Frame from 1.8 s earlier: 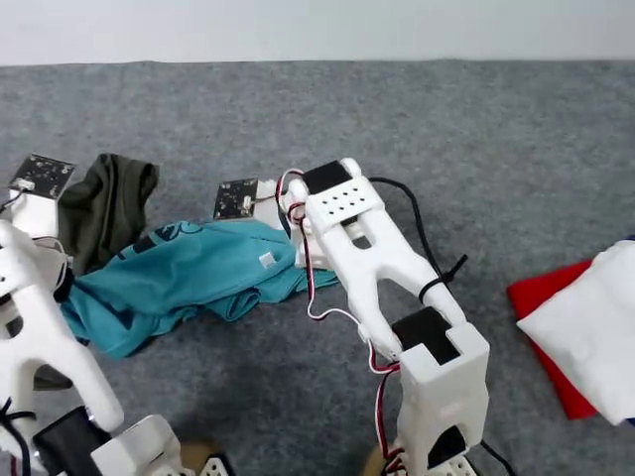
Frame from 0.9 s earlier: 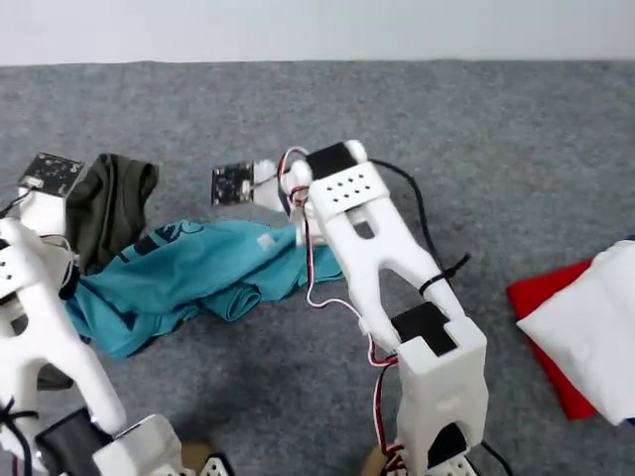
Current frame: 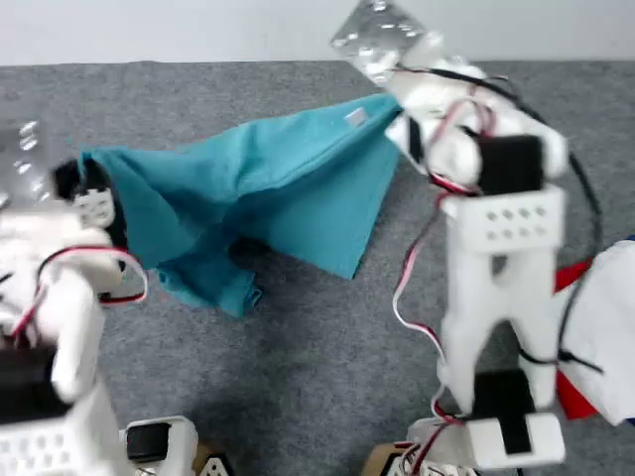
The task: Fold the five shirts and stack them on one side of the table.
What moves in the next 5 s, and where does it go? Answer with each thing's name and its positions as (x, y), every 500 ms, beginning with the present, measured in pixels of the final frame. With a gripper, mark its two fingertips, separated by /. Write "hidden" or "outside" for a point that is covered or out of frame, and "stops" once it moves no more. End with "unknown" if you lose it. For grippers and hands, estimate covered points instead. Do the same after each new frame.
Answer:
teal T-shirt: (246, 198) (252, 225) (273, 227) (274, 255) (275, 261) (277, 259) (279, 266) (282, 271) (283, 261) (285, 252) (286, 248)
left gripper: (75, 161)/(89, 159) (39, 139)/(54, 139) (32, 135)/(47, 135) (6, 170)/(22, 167) (39, 172)/(53, 171) (88, 164)/(100, 166) (121, 178)/(132, 179) (139, 186)/(150, 187) (153, 165)/(163, 166) (165, 147)/(175, 148) (154, 141)/(168, 143)
right gripper: (405, 117)/(415, 107) (468, 123)/(483, 110) (531, 156)/(547, 138) (549, 198)/(572, 172) (527, 193)/(547, 171) (498, 175)/(512, 161) (462, 186)/(473, 176) (436, 200)/(446, 191) (428, 177)/(438, 169) (413, 138)/(422, 131) (388, 123)/(397, 116)

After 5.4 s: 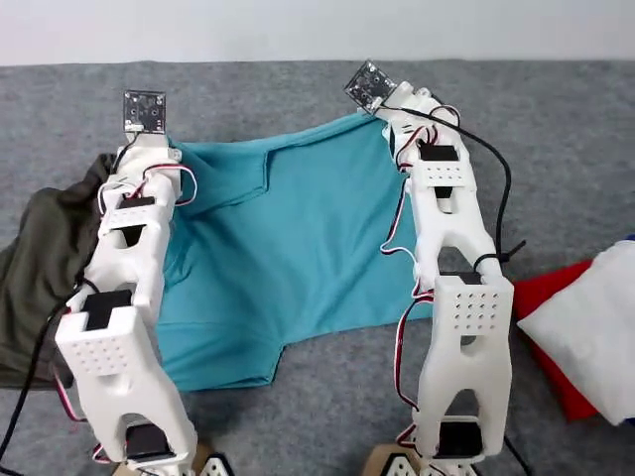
left gripper: (144, 151)/(173, 154) (152, 163)/(186, 169) (159, 176)/(199, 185) (160, 186)/(199, 195) (159, 195)/(196, 202) (156, 195)/(192, 202) (151, 196)/(188, 206) (158, 208)/(199, 222) (164, 216)/(208, 230) (167, 215)/(197, 224) (179, 217)/(189, 221)
right gripper: (386, 124)/(395, 117) (384, 125)/(393, 118) (382, 127)/(391, 120) (382, 127)/(391, 120) (383, 128)/(392, 121) (384, 133)/(396, 122) (392, 144)/(410, 128) (397, 149)/(417, 131) stops

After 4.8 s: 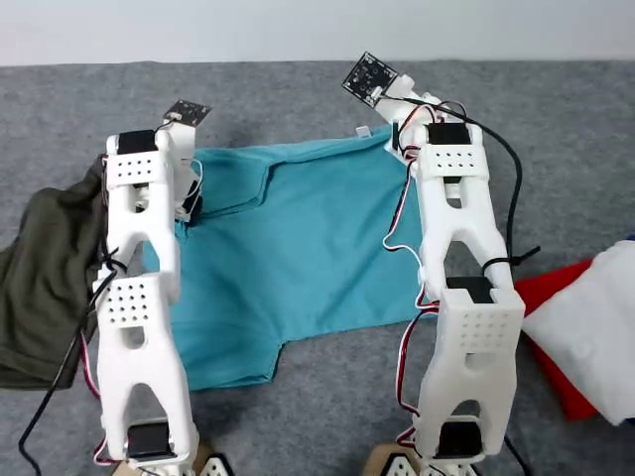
left gripper: (177, 218)/(189, 223) (182, 214)/(190, 218) (182, 213)/(190, 217) (182, 202)/(191, 207) (188, 181)/(197, 186) (174, 203)/(205, 214) (167, 209)/(199, 221) (165, 214)/(197, 226) (167, 217)/(193, 228) (178, 215)/(187, 220) (182, 201)/(192, 206)
right gripper: (397, 149)/(417, 131) (397, 149)/(417, 131) (397, 149)/(413, 134) (397, 146)/(407, 137) (397, 150)/(415, 133) (397, 150)/(417, 132) (397, 150)/(417, 132) (397, 151)/(412, 136) (397, 152)/(408, 141) (398, 151)/(406, 143) (403, 149)/(411, 142)

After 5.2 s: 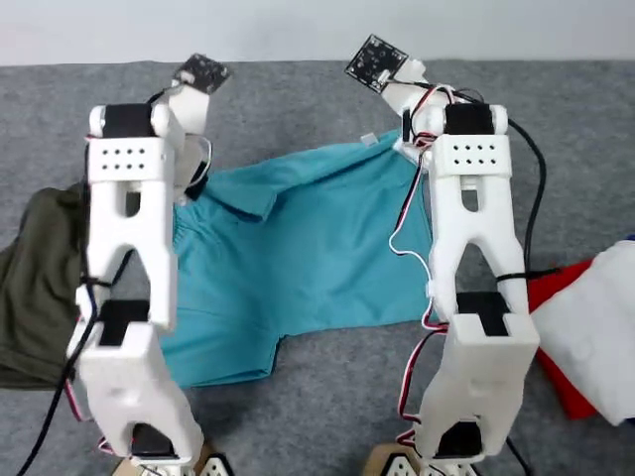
teal T-shirt: (287, 256) (285, 272) (285, 281) (284, 284) stops
left gripper: (184, 195)/(193, 200) (168, 276)/(178, 281) (165, 325)/(174, 331) (157, 332)/(165, 337) (156, 341)/(165, 347) (155, 347)/(164, 353) (155, 360)/(167, 367) (151, 353)/(176, 367) (143, 329)/(174, 346) (133, 301)/(164, 318) (137, 308)/(169, 325)
right gripper: (405, 149)/(413, 141) (437, 194)/(444, 186) (451, 212)/(459, 204) (449, 241)/(457, 233) (437, 283)/(445, 276) (438, 283)/(446, 276) (433, 296)/(441, 289) (434, 289)/(449, 278) (437, 265)/(461, 251) (438, 236)/(471, 224) (409, 223)/(443, 218)

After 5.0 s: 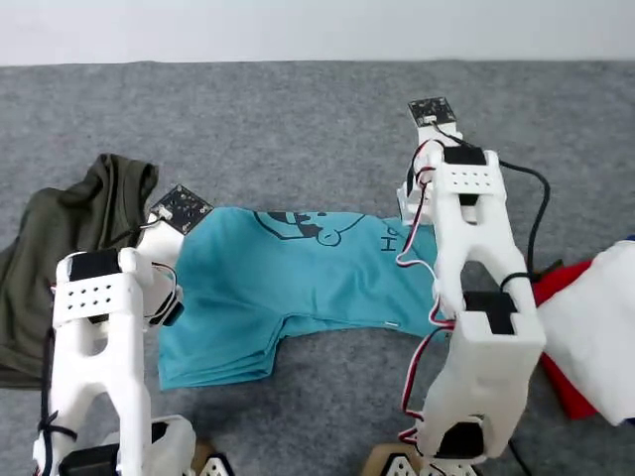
teal T-shirt: (288, 286) (288, 286) (288, 286) (292, 281) (296, 277) (299, 277) stops
left gripper: (137, 308)/(169, 325) (142, 319)/(173, 336) (142, 319)/(173, 336) (139, 320)/(170, 337) (136, 320)/(167, 337) (135, 322)/(166, 339) (136, 326)/(167, 342) (138, 327)/(169, 343) (62, 341)/(90, 354) (3, 355)/(28, 365) (1, 362)/(26, 372)
right gripper: (409, 223)/(443, 218) (403, 228)/(433, 223) (404, 225)/(419, 222) (418, 214)/(428, 212) (431, 208)/(441, 206) (448, 206)/(462, 204) (476, 201)/(500, 200) (506, 200)/(534, 202) (428, 231)/(449, 219) (330, 292)/(339, 268) (259, 370)/(254, 343)

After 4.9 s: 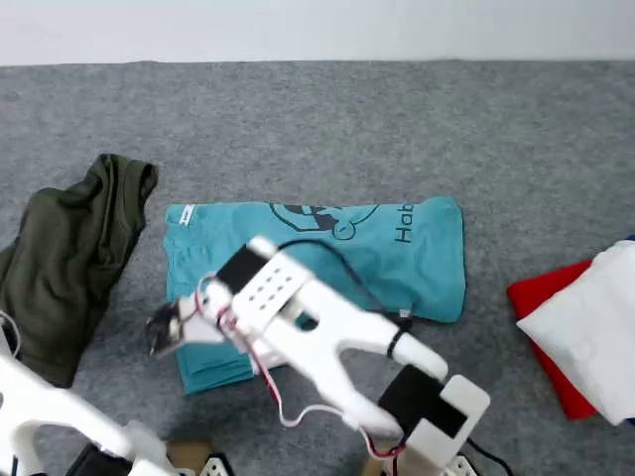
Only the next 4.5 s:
teal T-shirt: (302, 278) (302, 278) (302, 279) (302, 280) (311, 266) (317, 257) stops
right gripper: (260, 367)/(256, 339) (254, 384)/(247, 357) (251, 380)/(246, 362) (248, 377)/(245, 367) (243, 312)/(242, 302) (248, 263)/(247, 252) (254, 249)/(257, 235) (262, 248)/(270, 229) (286, 241)/(296, 220) (261, 247)/(270, 225)

